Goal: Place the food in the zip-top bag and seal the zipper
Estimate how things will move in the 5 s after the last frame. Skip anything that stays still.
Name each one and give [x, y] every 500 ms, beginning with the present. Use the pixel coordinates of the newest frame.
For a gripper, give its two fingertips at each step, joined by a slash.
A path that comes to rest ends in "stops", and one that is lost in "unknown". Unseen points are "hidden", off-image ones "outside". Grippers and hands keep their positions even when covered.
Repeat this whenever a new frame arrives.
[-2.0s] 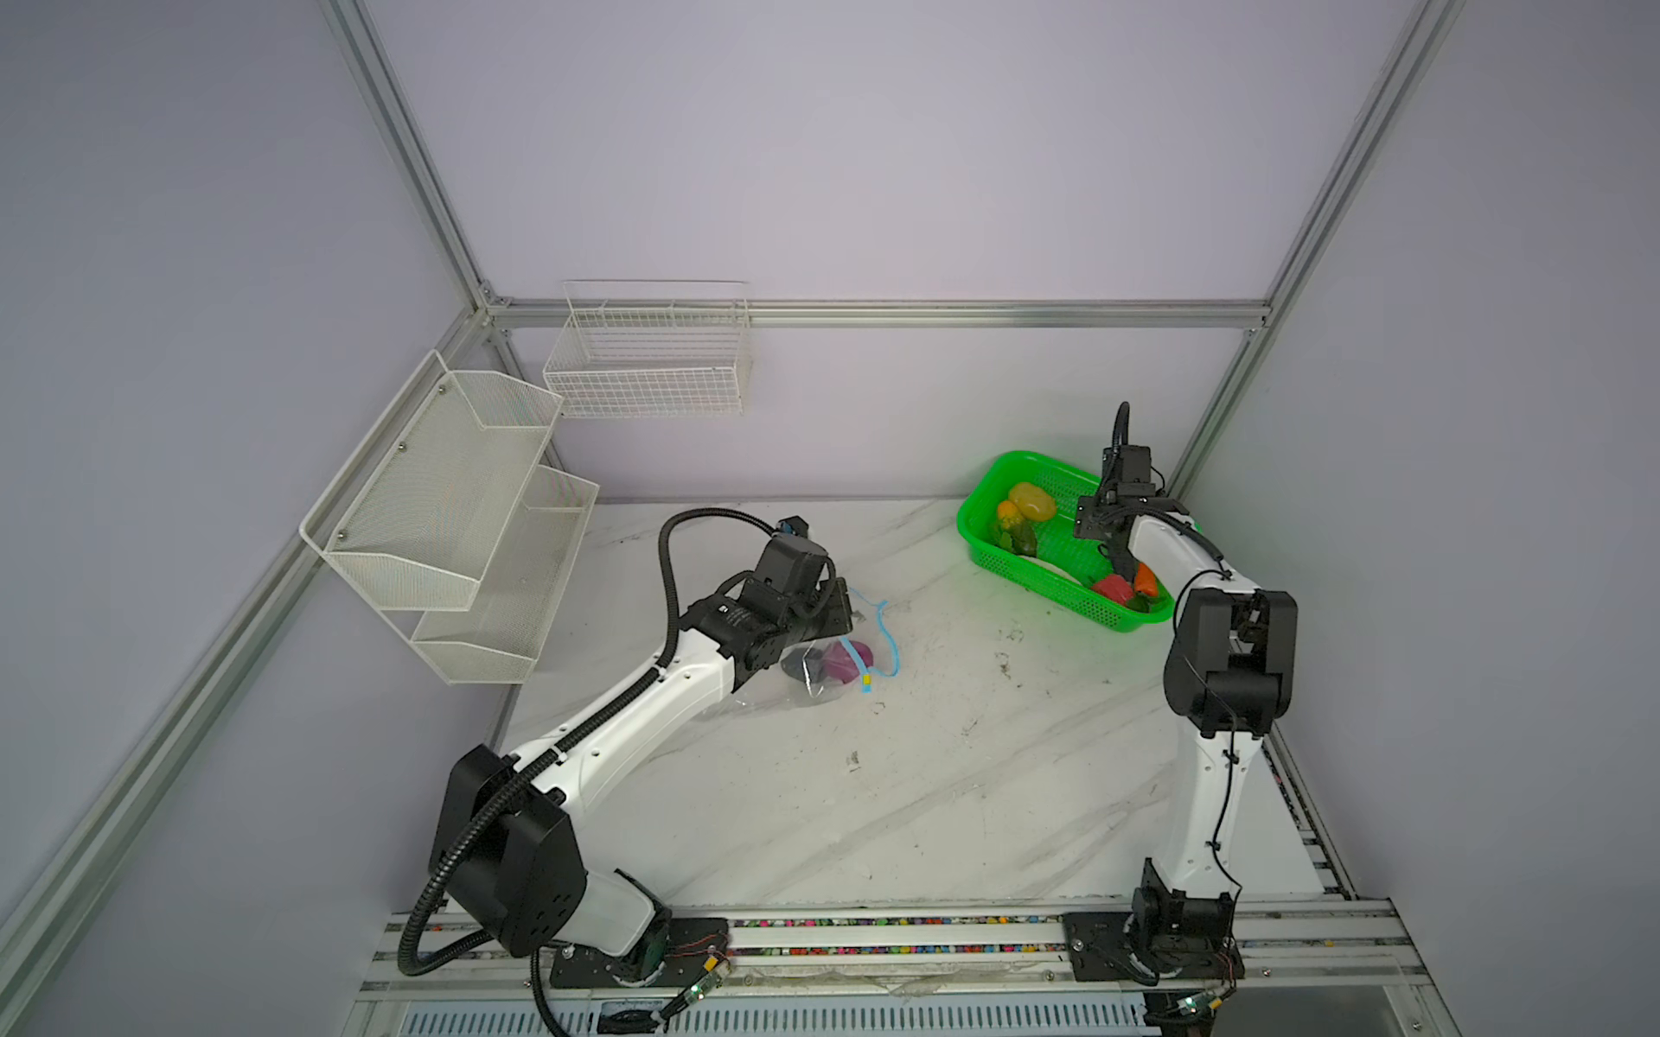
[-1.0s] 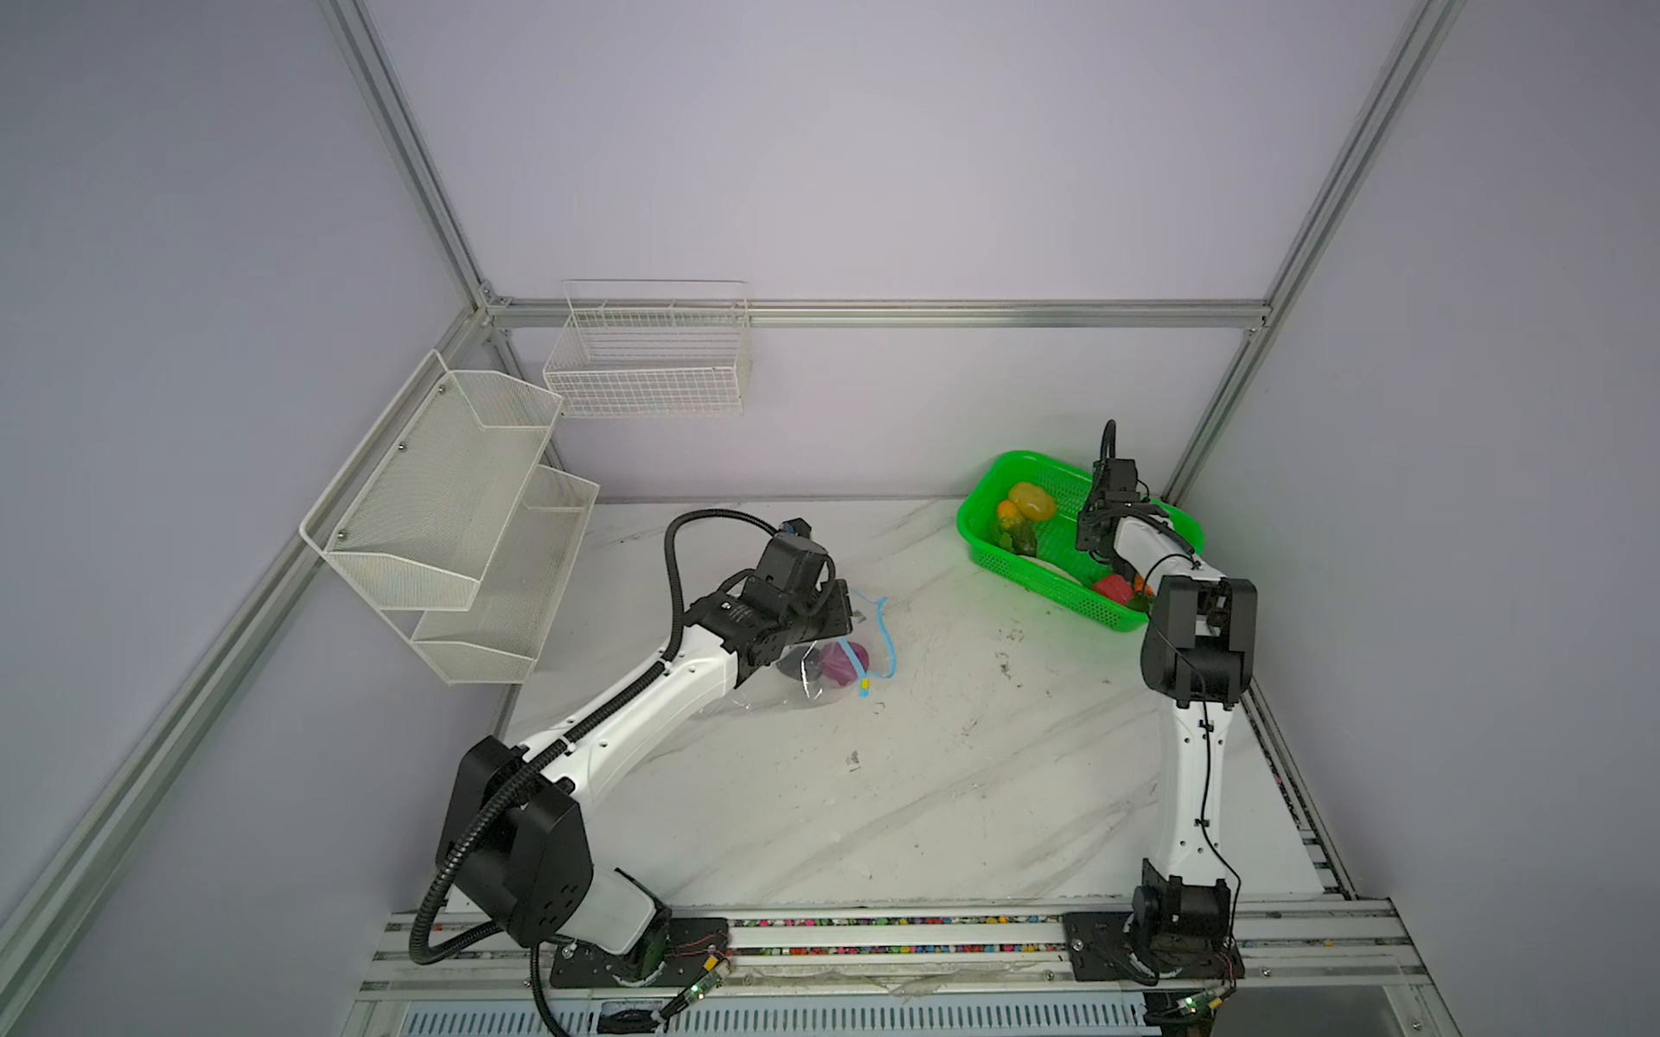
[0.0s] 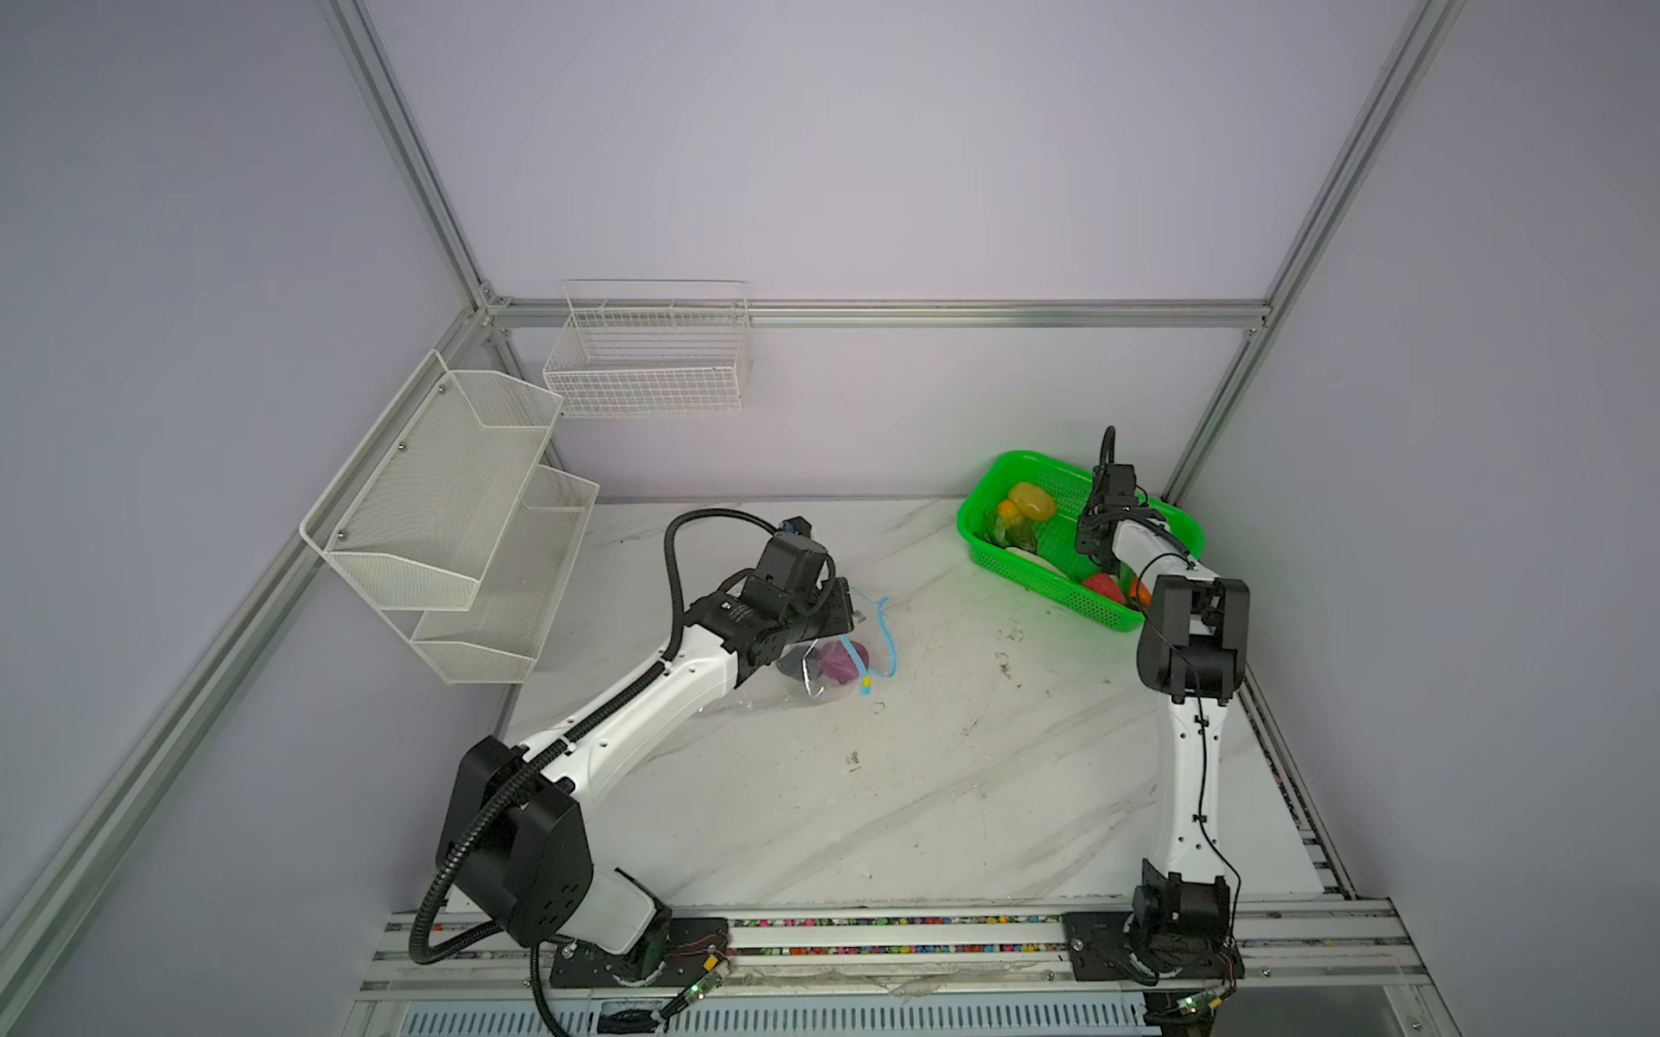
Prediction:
dark eggplant with green stem: [1102, 552] [1084, 544] [1071, 534] [1071, 534] [1064, 536] [1061, 537] [1061, 537] [1075, 512] [1020, 545] [933, 617] [905, 640]
robot's right gripper: [1095, 538]/[1124, 540] [1081, 538]/[1108, 542] [1063, 514]/[1092, 518] [1061, 512]/[1090, 518] [1055, 532]/[1089, 537] [1055, 532]/[1086, 536] [1059, 531]/[1082, 534] [1074, 500]/[1096, 504] [991, 530]/[1013, 532] [914, 604]/[930, 600] [872, 639]/[885, 630]

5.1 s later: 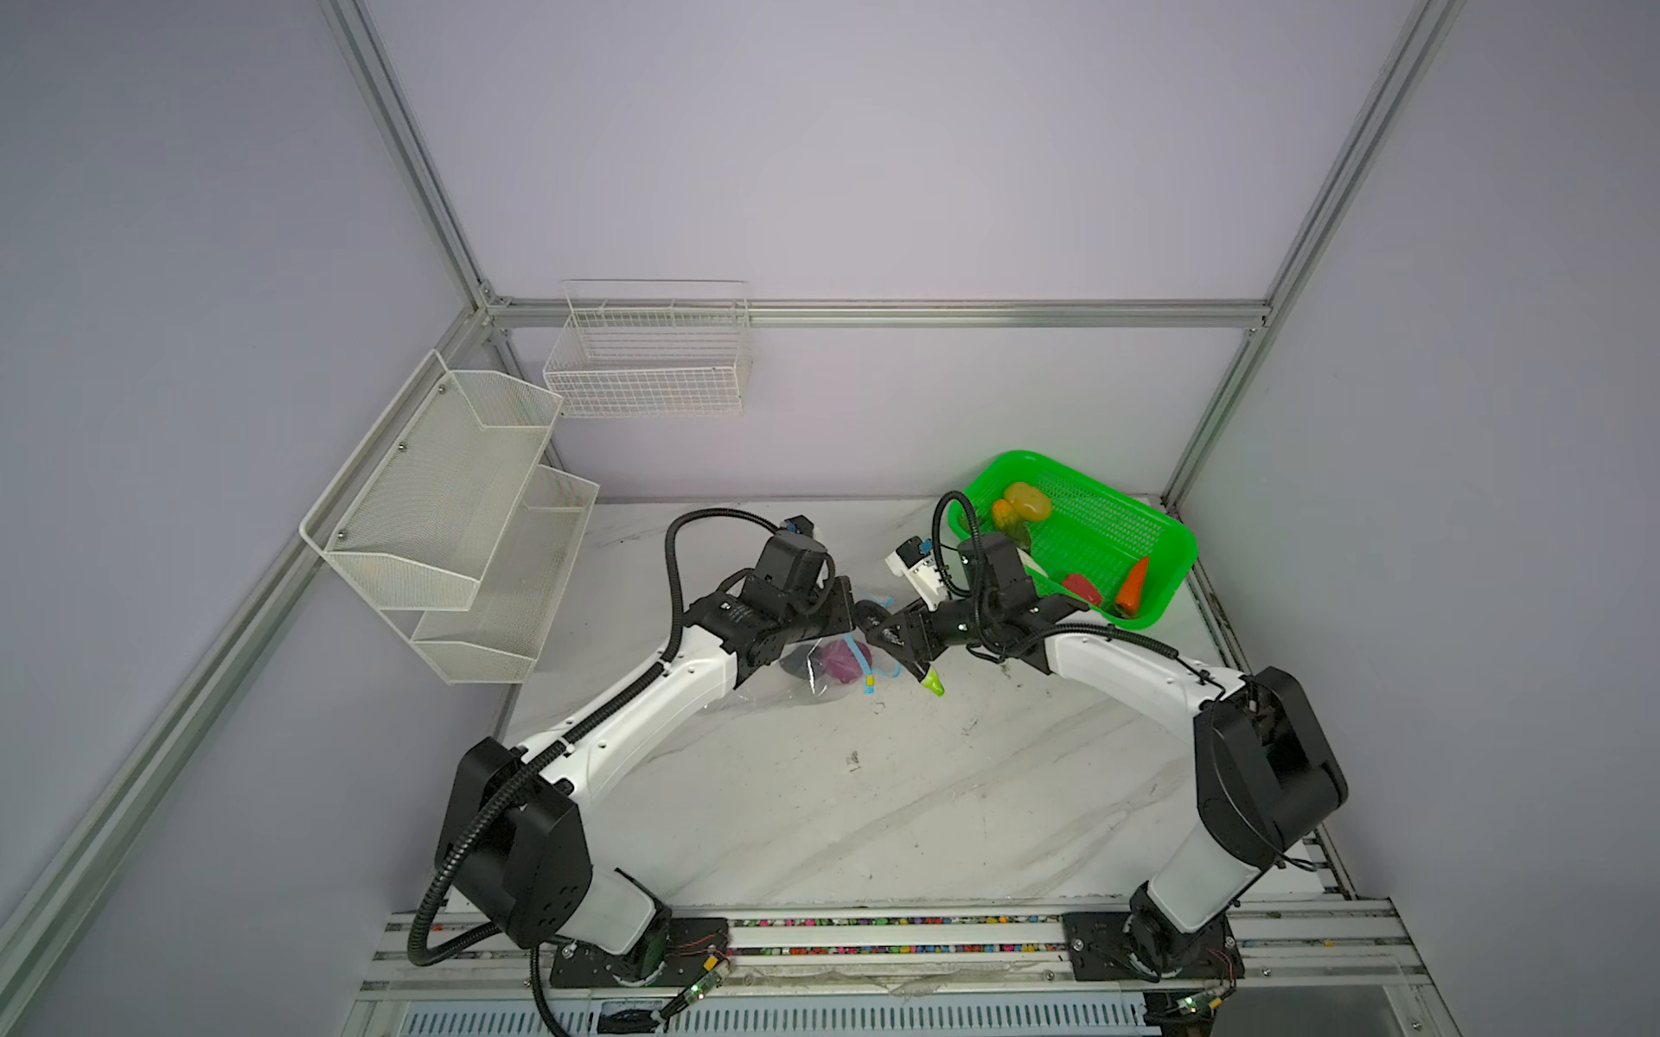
clear zip-top bag with blue zipper: [822, 656] [822, 656] [817, 654] [813, 653] [811, 652] [809, 650] [809, 648] [809, 647] [808, 644] [802, 639] [793, 629]
dark eggplant with green stem: [897, 646] [877, 646] [867, 644] [848, 647] [821, 655] [794, 664] [772, 675] [770, 677] [768, 676] stops
purple onion: [846, 661] [843, 661] [837, 661] [831, 659] [823, 656] [817, 654] [814, 656] [813, 656] [809, 654] [803, 650] [795, 646]
dark round vegetable: [801, 664] [801, 664] [797, 662] [789, 661] [782, 661] [773, 662] [764, 664] [763, 664] [760, 664] stops
robot's right gripper: [868, 638]/[880, 630] [839, 641]/[851, 632] [827, 643]/[840, 634] [817, 645]/[834, 635] [811, 642]/[830, 631] [814, 641]/[837, 628] [875, 636]/[901, 630] [878, 667]/[900, 678] [874, 659]/[884, 667] [869, 653]/[870, 654] [853, 612]/[854, 613]

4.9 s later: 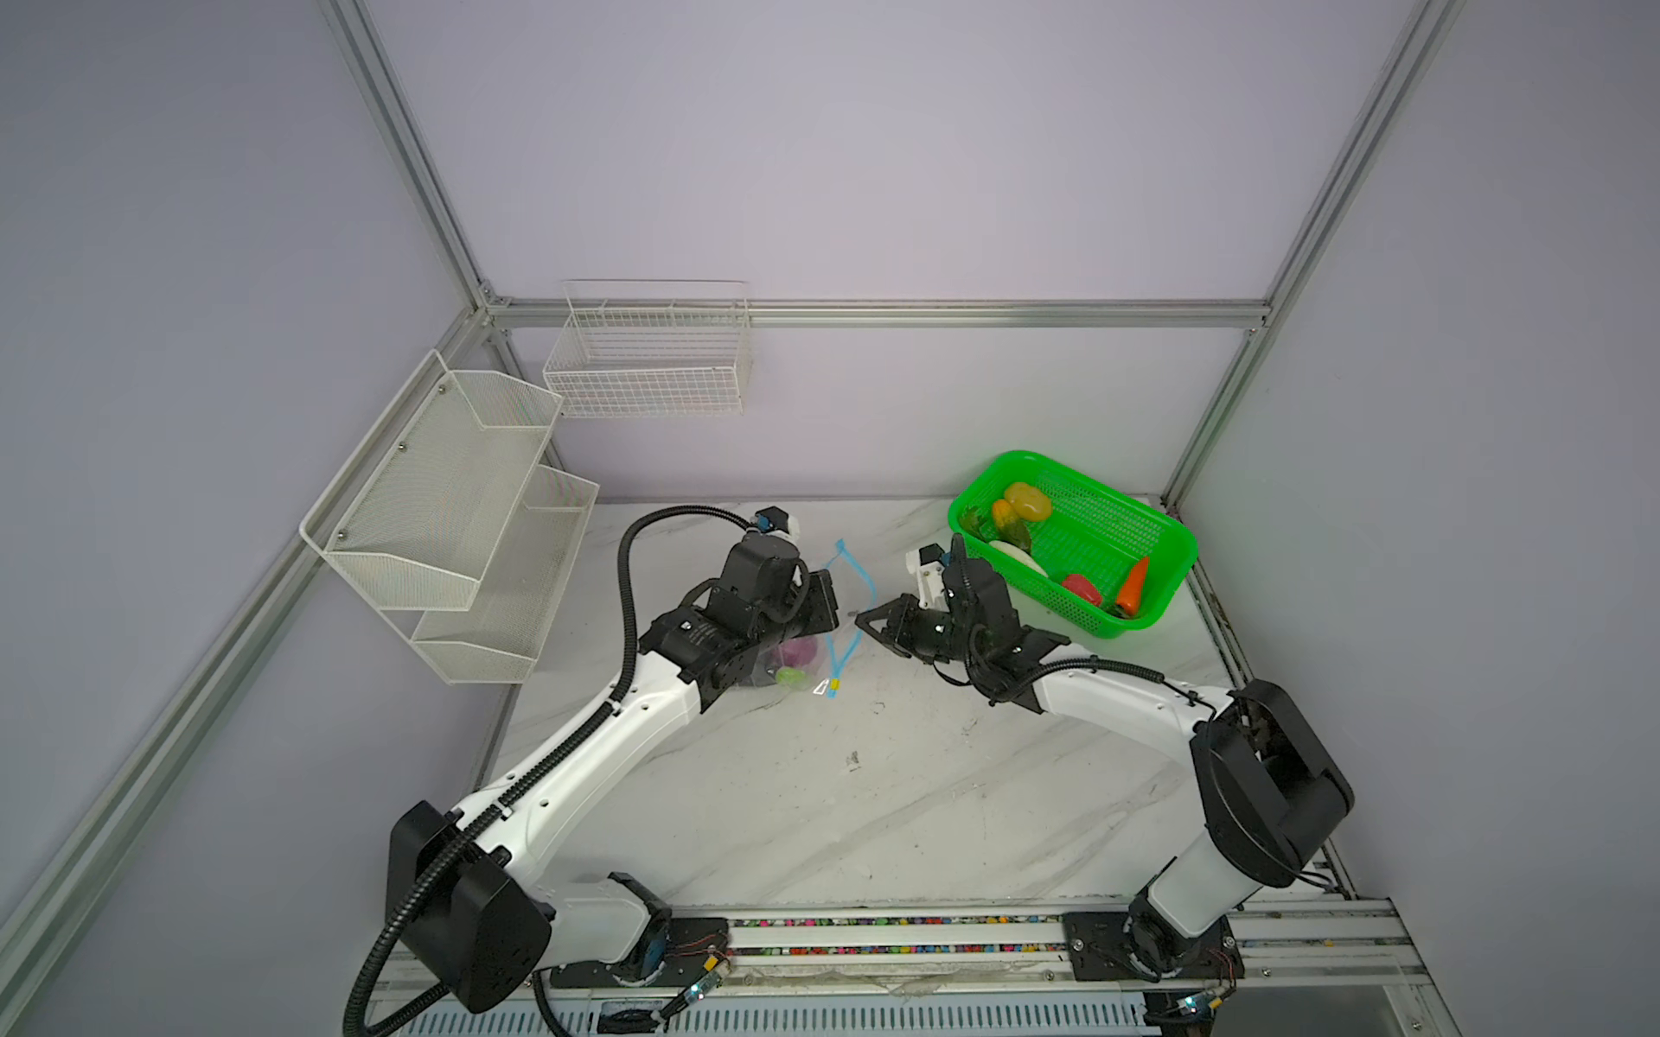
clear zip-top bag with blue zipper: [794, 633] [788, 614] [773, 609] [754, 637] [760, 645] [776, 648] stops
dark eggplant with green stem: [757, 671] [765, 656] [770, 661] [740, 700] [738, 710] stops
purple onion: [796, 648] [788, 635] [781, 635] [755, 663] [756, 673] [765, 677] stops
dark round vegetable: [747, 661] [755, 653] [768, 651] [722, 683] stops
robot's left gripper: [831, 592]/[832, 592] [808, 580]/[810, 580] [773, 566]/[774, 566] [741, 571]/[743, 571] [775, 573]/[776, 573] [796, 582]/[797, 582] [805, 582]/[806, 582] stops
robot's right gripper: [857, 621]/[858, 622] [841, 574]/[842, 575] [822, 568]/[823, 568] [795, 591]/[796, 591] [801, 598]/[808, 600] [854, 553]/[870, 558] [978, 500]/[1000, 505] [998, 493]/[1020, 492] [1013, 537]/[1036, 535] [1001, 551]/[1032, 548] [995, 553]/[1028, 550]

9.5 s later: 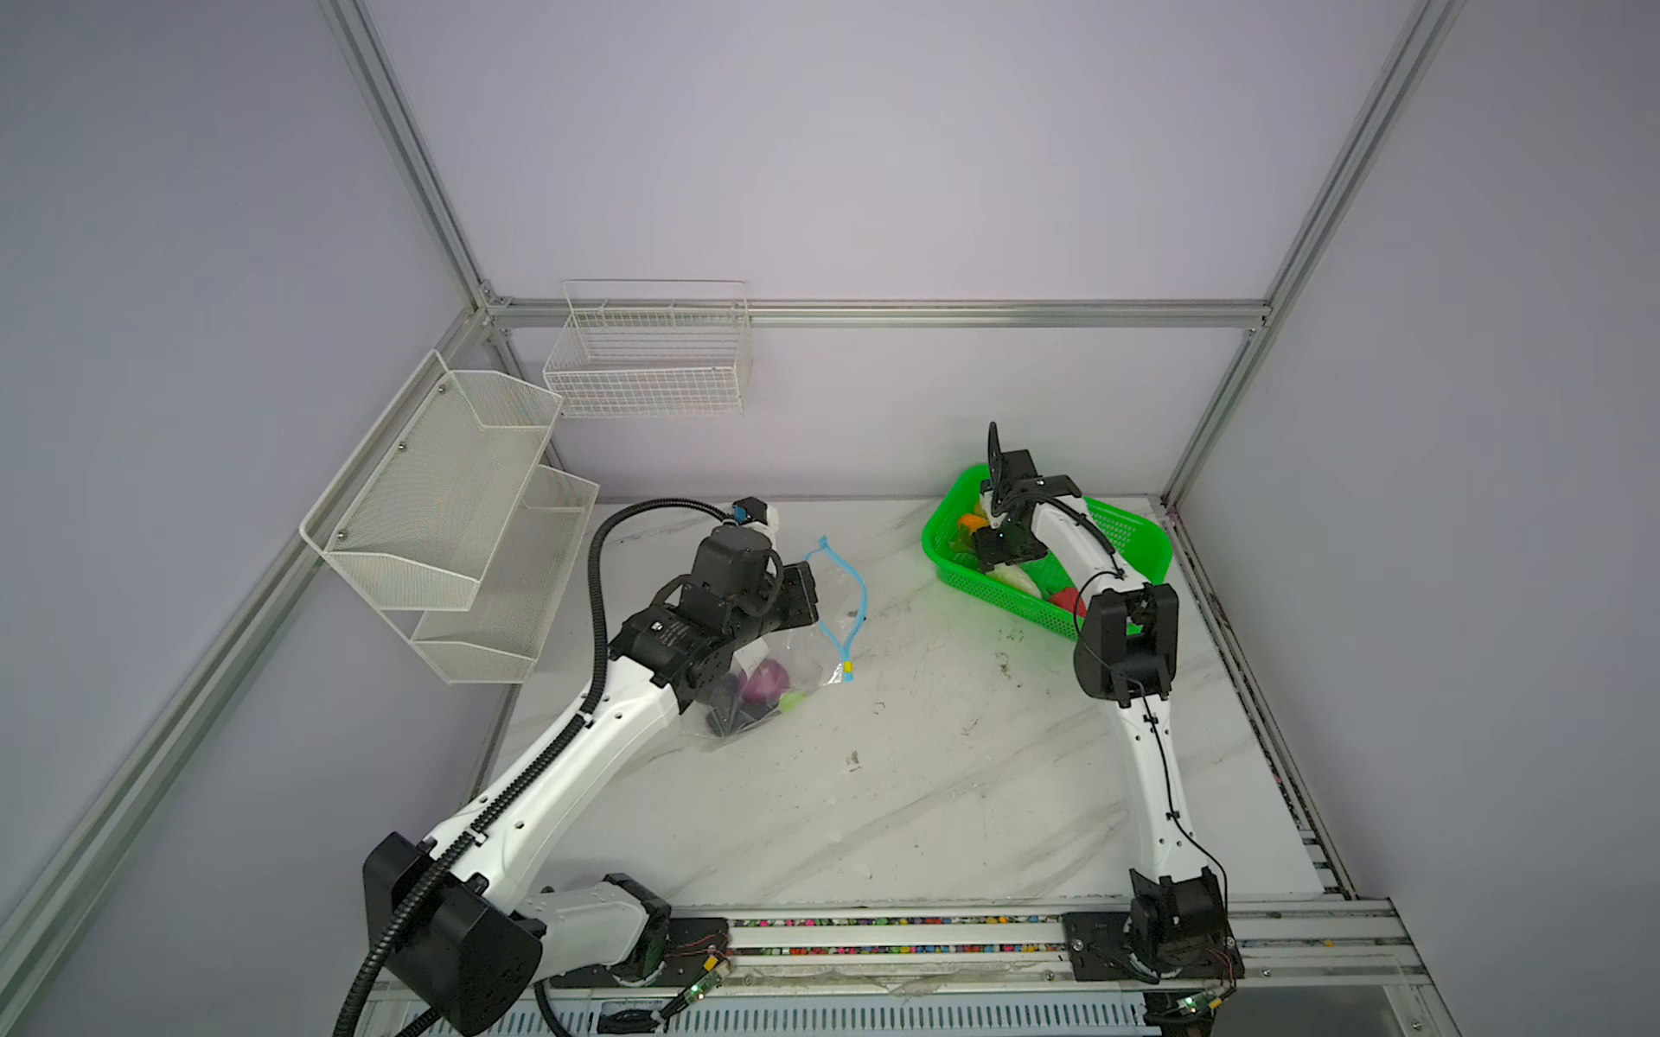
white radish with green leaves: [1006, 573] [1002, 572] [999, 570] [997, 570] [999, 571] [999, 573] [991, 563] [965, 542] [939, 520] [909, 512] [868, 554]
robot's right gripper: [979, 565]/[1013, 556] [981, 563]/[1009, 556] [979, 540]/[1010, 534] [980, 550]/[1010, 544] [979, 572]/[1014, 563] [976, 578]/[1002, 571] [979, 563]/[999, 558] [985, 495]/[1006, 493] [937, 470]/[955, 472] [899, 505]/[914, 508] [855, 548]/[870, 550]

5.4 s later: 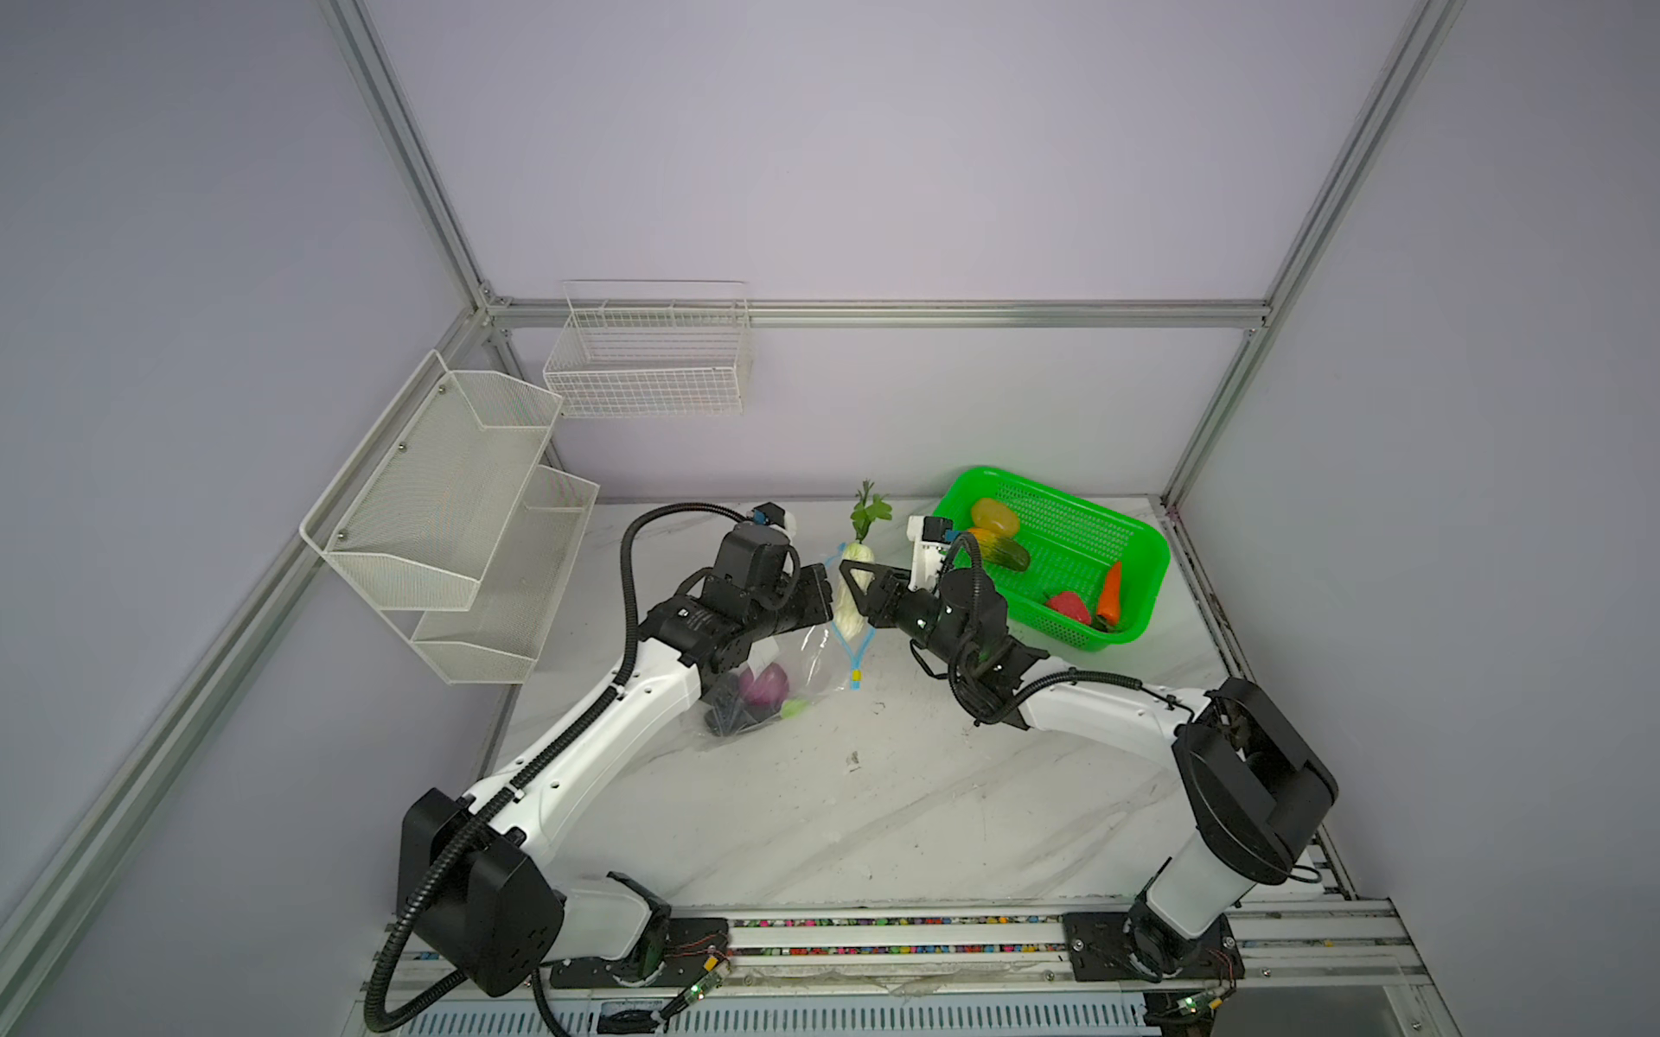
white radish with green leaves: [856, 573] [841, 580] [825, 587] [809, 611] [799, 625] [794, 638] stops
robot's right gripper: [843, 565]/[858, 567] [831, 575]/[845, 575] [814, 585]/[831, 583] [795, 591]/[815, 588] [792, 594]/[815, 589] [802, 578]/[831, 572] [859, 567]/[886, 569] [846, 589]/[869, 592] [844, 565]/[856, 567] [846, 568]/[849, 568] [844, 553]/[845, 554]

